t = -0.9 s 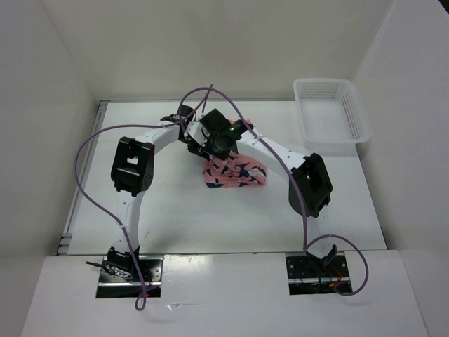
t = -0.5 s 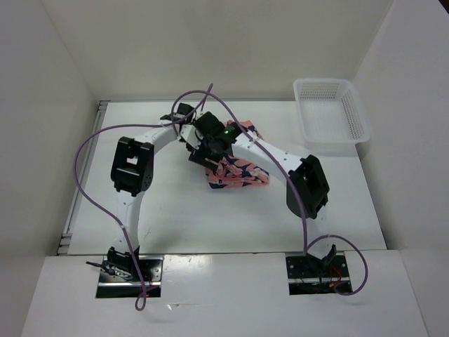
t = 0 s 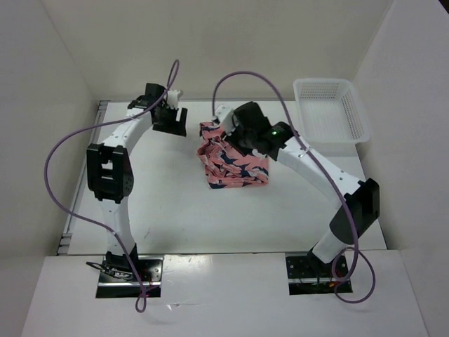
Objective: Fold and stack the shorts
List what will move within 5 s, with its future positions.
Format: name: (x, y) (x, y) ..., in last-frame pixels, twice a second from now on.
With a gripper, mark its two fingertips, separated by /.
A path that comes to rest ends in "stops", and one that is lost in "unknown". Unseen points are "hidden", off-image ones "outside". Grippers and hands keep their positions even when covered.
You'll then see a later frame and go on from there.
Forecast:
robot's left gripper: (171, 132)/(187, 135) (221, 130)/(237, 139) (215, 135)/(228, 142) (218, 139)/(218, 139) (207, 144)/(208, 144) (208, 150)/(210, 151) (211, 151)/(213, 152) (211, 151)/(213, 152) (209, 152)/(209, 152) (207, 149)/(207, 149) (203, 154)/(205, 155)
robot's right gripper: (236, 148)/(240, 142) (265, 165)/(274, 160) (262, 175)/(271, 171) (264, 179)/(265, 178) (258, 183)/(264, 182) (249, 126)/(258, 123) (240, 130)/(249, 127) (238, 134)/(243, 133) (241, 131)/(241, 131) (243, 128)/(243, 128) (247, 120)/(260, 118)

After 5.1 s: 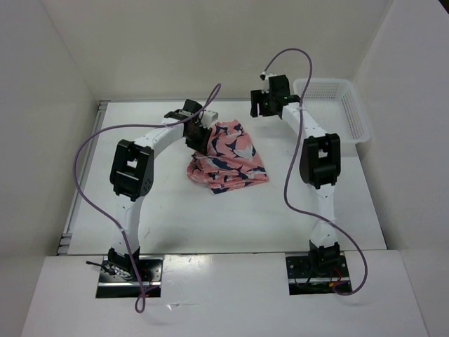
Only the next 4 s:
robot's left gripper: (203, 152)/(206, 154) (203, 140)/(209, 143) (193, 137)/(210, 144) (159, 133)/(179, 137) (155, 135)/(175, 139) (154, 134)/(175, 139) (134, 142)/(156, 144) (115, 150)/(138, 149) (113, 152)/(136, 150)
robot's right gripper: (250, 114)/(264, 113) (258, 171)/(270, 167) (260, 176)/(270, 173) (261, 180)/(265, 180) (255, 181)/(255, 181) (244, 191)/(258, 189) (273, 143)/(295, 132) (315, 137)/(342, 134) (314, 142)/(340, 139)

